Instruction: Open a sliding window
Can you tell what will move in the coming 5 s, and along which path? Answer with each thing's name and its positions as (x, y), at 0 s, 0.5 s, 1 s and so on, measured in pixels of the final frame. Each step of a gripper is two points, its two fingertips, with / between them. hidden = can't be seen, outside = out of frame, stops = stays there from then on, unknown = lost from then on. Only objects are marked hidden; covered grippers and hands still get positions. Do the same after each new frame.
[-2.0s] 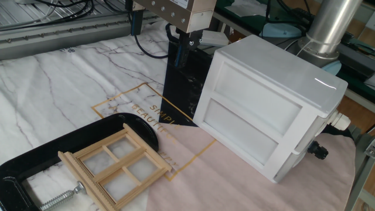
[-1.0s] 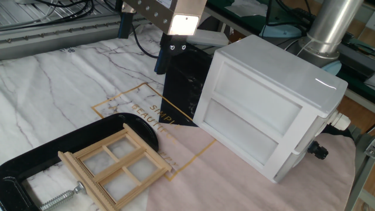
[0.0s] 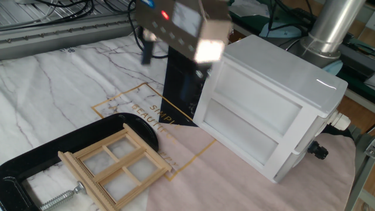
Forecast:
robot gripper: (145, 63)/(185, 98) (158, 78)/(206, 113) (168, 89)/(222, 125) (167, 90)/(219, 124) (173, 84)/(219, 117) (190, 81)/(235, 113) (197, 82)/(245, 112) (179, 110)/(227, 145) (159, 133)/(203, 172) (173, 128)/(221, 161) (176, 133)/(225, 166)

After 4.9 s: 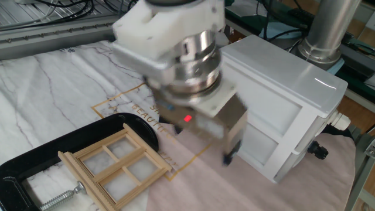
robot gripper: (177, 132)/(226, 164) (171, 136)/(219, 175) (164, 139)/(212, 185) (155, 128)/(200, 171) (147, 133)/(191, 175) (149, 135)/(194, 177) (155, 132)/(200, 173) (147, 151)/(192, 190) (141, 159)/(185, 198) (136, 168)/(181, 209) (137, 171)/(183, 210)

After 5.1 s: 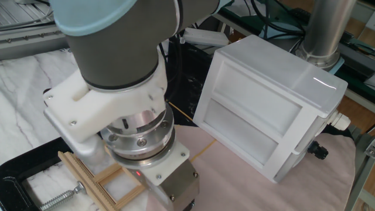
small wooden sliding window: (115, 168) (115, 168) (115, 168) (115, 168) (114, 169) (113, 170) (113, 170) (113, 170) (113, 170) (109, 176) (109, 176)
black C-clamp: (71, 162) (71, 162) (71, 162) (71, 162) (71, 163) (70, 164) (70, 164) (70, 164) (70, 164) (65, 169) (65, 169)
robot gripper: (137, 171)/(183, 210) (136, 169)/(182, 210) (134, 170)/(180, 210) (134, 171)/(179, 210) (133, 172)/(178, 210) (131, 173)/(177, 210) (127, 174)/(173, 210) (118, 181)/(165, 210) (108, 188)/(155, 210) (102, 200)/(149, 210) (124, 175)/(173, 210)

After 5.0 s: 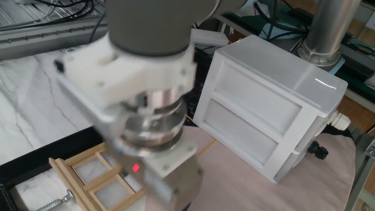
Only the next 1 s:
robot gripper: (124, 175)/(173, 210) (112, 155)/(161, 204) (94, 132)/(144, 177)

